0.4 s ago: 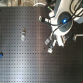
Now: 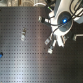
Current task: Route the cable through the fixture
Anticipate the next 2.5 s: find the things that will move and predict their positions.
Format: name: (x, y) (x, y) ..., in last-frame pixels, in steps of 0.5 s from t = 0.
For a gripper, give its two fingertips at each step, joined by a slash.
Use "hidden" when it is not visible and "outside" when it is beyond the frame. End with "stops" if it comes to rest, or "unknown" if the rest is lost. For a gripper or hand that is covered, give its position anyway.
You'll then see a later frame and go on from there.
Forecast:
white cable: (57, 28) (56, 29) (53, 29) (52, 28) (52, 28) (53, 29)
robot's right gripper: (54, 30)/(55, 31) (54, 31)/(54, 32) (49, 30)/(50, 31) (47, 30)/(48, 30) (47, 30)/(47, 31) (47, 32)/(47, 33)

